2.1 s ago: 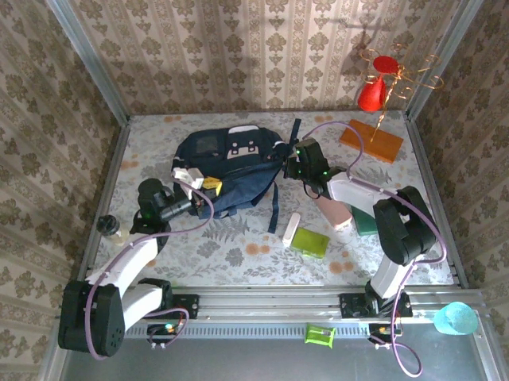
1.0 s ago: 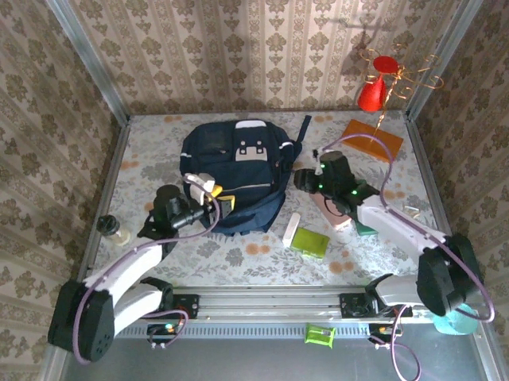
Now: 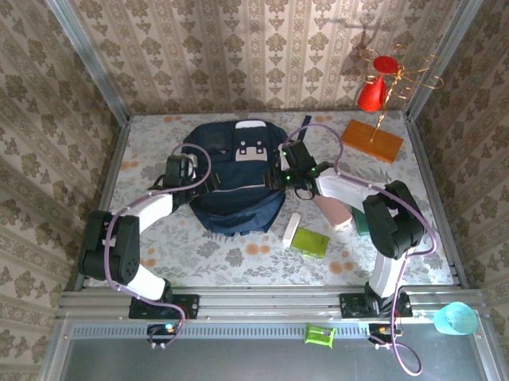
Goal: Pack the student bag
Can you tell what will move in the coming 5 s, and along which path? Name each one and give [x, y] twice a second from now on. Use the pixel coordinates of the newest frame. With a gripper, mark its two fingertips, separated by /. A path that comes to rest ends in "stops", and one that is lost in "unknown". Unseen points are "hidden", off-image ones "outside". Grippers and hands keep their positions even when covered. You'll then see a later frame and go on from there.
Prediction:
navy blue backpack: [236, 175] [237, 172] [240, 168] [243, 165] [243, 164] [242, 162] [242, 160] [242, 160] [241, 162] stops
left gripper: [213, 174]/[219, 182] [207, 160]/[212, 169] [204, 142]/[208, 152] [216, 140]/[220, 151] [231, 158]/[235, 169] [226, 154]/[229, 163] [220, 149]/[224, 158] [220, 150]/[224, 159] [220, 151]/[223, 159] [222, 148]/[225, 156] [221, 141]/[224, 148]
right gripper: [266, 175]/[266, 185] [247, 190]/[250, 199] [251, 187]/[254, 196] [274, 171]/[277, 181] [271, 174]/[274, 184] [263, 177]/[266, 187] [254, 180]/[258, 190] [257, 179]/[260, 190] [255, 182]/[259, 191] [243, 189]/[247, 198] [224, 190]/[227, 199]

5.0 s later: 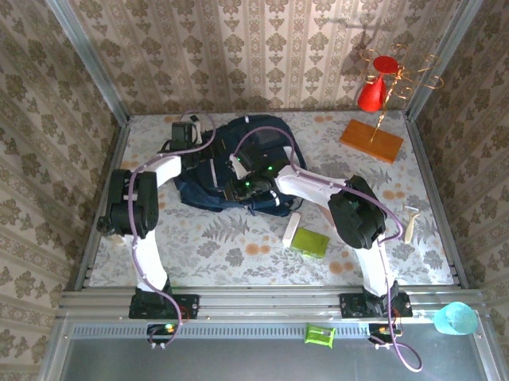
left gripper: [221, 141]/[224, 148] [230, 171]/[232, 182] [238, 187]/[238, 197] [238, 194]/[238, 203] [236, 198]/[236, 206] [233, 198]/[232, 206] [230, 198]/[230, 205] [227, 196]/[227, 203] stops
right gripper: [224, 190]/[227, 199] [245, 183]/[248, 194] [252, 181]/[255, 192] [254, 182]/[256, 192] [254, 182]/[257, 193] [256, 181]/[260, 191] [248, 194]/[256, 204] [237, 199]/[249, 211] [235, 191]/[248, 203] [232, 192]/[244, 203] [231, 195]/[243, 206]

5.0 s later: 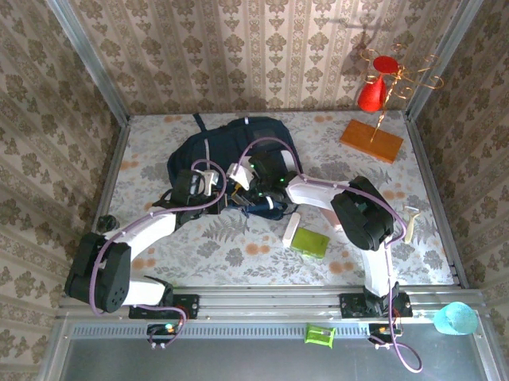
navy blue backpack: [236, 167] [238, 168] [246, 168] [248, 167] [248, 166] [249, 167] [249, 167] [251, 169] [251, 175] stops
pink pencil case: [329, 205] [329, 205] [331, 205] [333, 205] [334, 205] [335, 204] [335, 204] [336, 204] stops
left gripper: [226, 197]/[226, 204] [222, 197]/[222, 205] [216, 197]/[216, 203] [220, 198]/[220, 205] [223, 200]/[223, 207] [224, 200]/[224, 207] [225, 201]/[225, 208] [217, 198]/[217, 206] [205, 187]/[205, 194] [208, 200]/[208, 206] [210, 202]/[210, 209]
right gripper: [231, 195]/[243, 206] [237, 194]/[243, 200] [248, 192]/[252, 197] [255, 190]/[259, 195] [252, 189]/[257, 194] [243, 189]/[248, 195] [234, 189]/[240, 195] [243, 192]/[247, 197] [257, 187]/[261, 192] [254, 194]/[258, 199] [227, 216]/[233, 222]

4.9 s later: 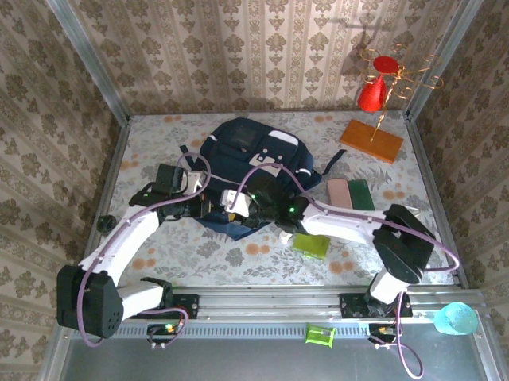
navy blue backpack: [251, 177] [251, 177] [251, 177] [253, 178] [253, 178] [255, 178] [259, 180] [262, 180] stops
left gripper: [210, 202]/[210, 209] [210, 202]/[210, 209] [211, 203]/[211, 210] [219, 206]/[217, 214] [223, 210]/[221, 217] [222, 210]/[220, 217] [217, 208]/[215, 215] stops
right gripper: [229, 217]/[235, 222] [220, 215]/[225, 221] [219, 213]/[223, 217] [227, 210]/[231, 215] [230, 209]/[234, 214] [236, 210]/[240, 215] [249, 209]/[253, 214] [252, 210]/[256, 215] [239, 214]/[244, 219] [228, 215]/[234, 219] [237, 210]/[241, 214]

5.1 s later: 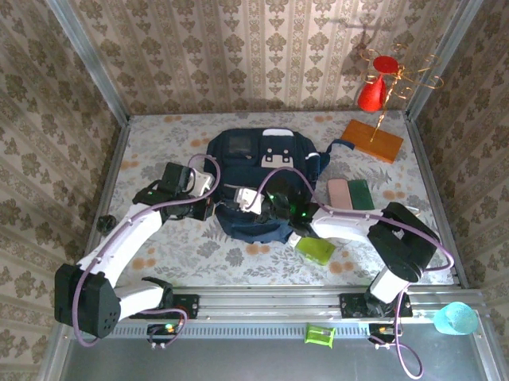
navy blue backpack: [262, 184] [261, 184] [260, 184] [260, 184] [260, 184] [260, 184] [259, 184] [252, 182] [243, 177] stops
left gripper: [214, 206]/[212, 213] [212, 194]/[209, 201] [207, 186]/[206, 192] [222, 180]/[222, 185] [236, 176]/[236, 179] [241, 173]/[241, 176] [239, 166]/[238, 169] [221, 156]/[221, 159] [208, 151]/[207, 154] stops
right gripper: [240, 209]/[245, 213] [243, 195]/[247, 199] [243, 188]/[246, 192] [242, 183]/[245, 187] [241, 178]/[245, 182] [244, 173]/[247, 176] [258, 171]/[264, 180] [296, 182]/[312, 194] [324, 199]/[354, 201] [323, 202]/[358, 204] [321, 202]/[357, 203]

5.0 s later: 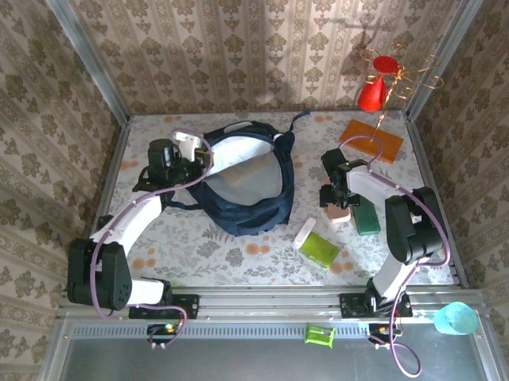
pink pencil case: [336, 200] [333, 200] [332, 200] [295, 192] [259, 183] [251, 164] [251, 163] [251, 166] stops
left gripper: [211, 152]/[210, 155] [211, 152]/[210, 155] [211, 152]/[210, 155] [215, 151]/[215, 154] [219, 150]/[220, 153] [222, 148]/[223, 152] [224, 149]/[225, 152] stops
right gripper: [321, 202]/[357, 203] [317, 203]/[355, 203] [313, 203]/[352, 203] [281, 192]/[312, 197] [249, 180]/[272, 190] [242, 160]/[259, 172] [241, 158]/[260, 171] [257, 158]/[266, 172] [310, 179]/[336, 191] [340, 196]/[383, 203] [335, 191]/[377, 201]

